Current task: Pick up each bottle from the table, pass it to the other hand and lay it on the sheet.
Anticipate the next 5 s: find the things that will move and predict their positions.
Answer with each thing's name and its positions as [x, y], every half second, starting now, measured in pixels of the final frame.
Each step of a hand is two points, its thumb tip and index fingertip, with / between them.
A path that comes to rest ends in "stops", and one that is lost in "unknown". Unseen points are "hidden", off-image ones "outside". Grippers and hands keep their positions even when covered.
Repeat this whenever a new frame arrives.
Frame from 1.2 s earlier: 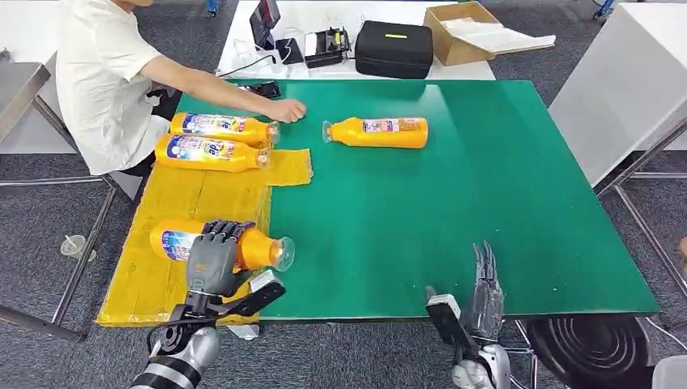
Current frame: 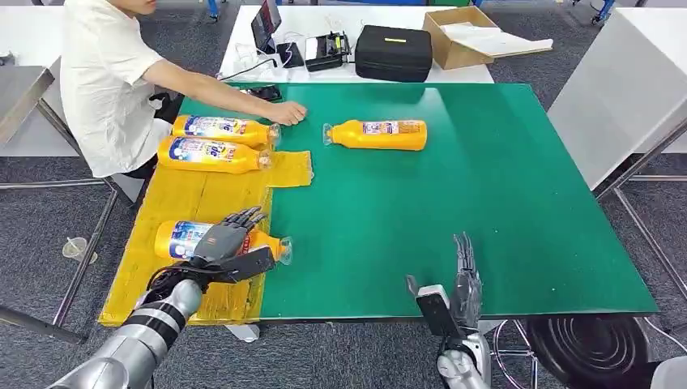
orange detergent bottle: [221, 244] [222, 241] [222, 240] [222, 240] [222, 240] [214, 227] [209, 197] [208, 178] stops
orange detergent bottle: [377, 132] [377, 132] [379, 155] [385, 204] [388, 235] [390, 232] [391, 231] [395, 226] [399, 218] [402, 212] [375, 226]
left robot hand: [261, 255]/[265, 215] [288, 267]/[291, 214] [308, 275]/[311, 211] [327, 282]/[325, 212] [350, 293]/[339, 216] [352, 294]/[342, 216] [354, 298]/[345, 220] [353, 301]/[344, 223] [351, 301]/[339, 223] [350, 298]/[334, 222] [339, 275]/[314, 227]
right robot hand: [409, 277]/[456, 236] [406, 278]/[450, 233] [404, 278]/[447, 231] [404, 279]/[436, 229] [408, 269]/[422, 217] [393, 258]/[407, 202] [385, 252]/[402, 199] [388, 248]/[407, 206] [399, 245]/[415, 207] [414, 244]/[422, 204] [386, 264]/[395, 219]
human hand: [305, 112]/[301, 119] [326, 123]/[321, 135] [338, 153]/[334, 166] [336, 198]/[331, 213] [332, 216]/[325, 239] [284, 217]/[273, 242] [261, 188]/[248, 214] [281, 126]/[273, 146] [300, 105]/[295, 118] [305, 118]/[300, 126] [305, 117]/[301, 125]

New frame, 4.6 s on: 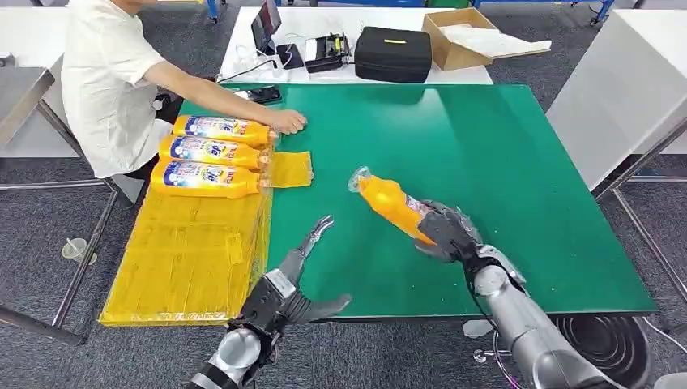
orange detergent bottle: [403, 211] [368, 230] [335, 230] [327, 228] [317, 227] [306, 226] [255, 224] [251, 235] [270, 247] stops
left robot hand: [350, 298]/[333, 221] [336, 270]/[309, 229] [344, 261]/[307, 221] [342, 251]/[302, 217] [336, 242]/[293, 215] [330, 232]/[283, 214] [286, 225]/[233, 216] [270, 251]/[251, 218] [283, 270]/[288, 223] [290, 265]/[296, 224] [297, 259]/[295, 215]
right robot hand: [416, 244]/[424, 203] [378, 269]/[388, 224] [349, 271]/[354, 223] [338, 272]/[346, 222] [328, 276]/[336, 223] [317, 281]/[326, 223] [333, 302]/[353, 237] [343, 303]/[370, 235] [343, 291]/[371, 223] [343, 285]/[371, 217] [351, 280]/[384, 214]

